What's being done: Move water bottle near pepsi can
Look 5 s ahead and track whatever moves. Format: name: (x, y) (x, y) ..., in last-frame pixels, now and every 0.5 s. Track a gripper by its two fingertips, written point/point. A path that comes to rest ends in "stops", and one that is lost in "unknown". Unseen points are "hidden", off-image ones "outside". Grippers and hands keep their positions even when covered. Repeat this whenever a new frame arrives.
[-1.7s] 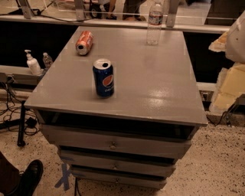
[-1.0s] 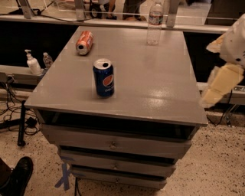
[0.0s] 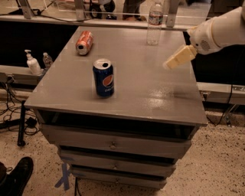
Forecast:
clear plastic water bottle: (155, 23) (155, 23) (155, 23) (155, 23) (155, 23) (155, 23) (155, 23) (155, 23) (155, 23) (155, 24) (153, 28)
robot gripper: (165, 66)/(188, 31) (160, 59)/(184, 28) (154, 55)/(180, 27) (147, 49)/(174, 26) (142, 43)/(170, 24) (140, 38)/(167, 21) (139, 33)/(162, 20) (145, 29)/(156, 23) (147, 29)/(156, 24) (146, 31)/(155, 25) (143, 36)/(152, 29)

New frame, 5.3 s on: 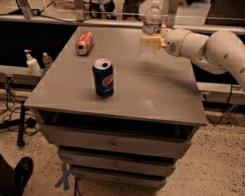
clear plastic water bottle: (151, 31) (153, 39) (155, 47) (154, 49) (152, 52) (146, 58) (140, 65) (134, 70) (131, 73) (128, 75) (126, 75)
robot gripper: (141, 39)/(150, 31) (142, 48)/(153, 39) (143, 57)/(154, 47) (142, 58)/(153, 49) (140, 62)/(151, 51) (135, 68)/(145, 56) (130, 76)/(139, 62) (124, 82)/(133, 68) (120, 85)/(129, 70) (118, 87)/(126, 71) (116, 89)/(124, 72)

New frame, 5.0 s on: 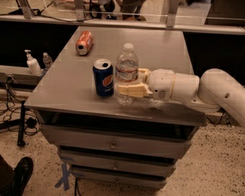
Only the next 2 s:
robot gripper: (116, 89)/(124, 72) (115, 91)/(123, 69) (114, 99)/(124, 63) (126, 96)/(138, 55) (137, 92)/(153, 47)

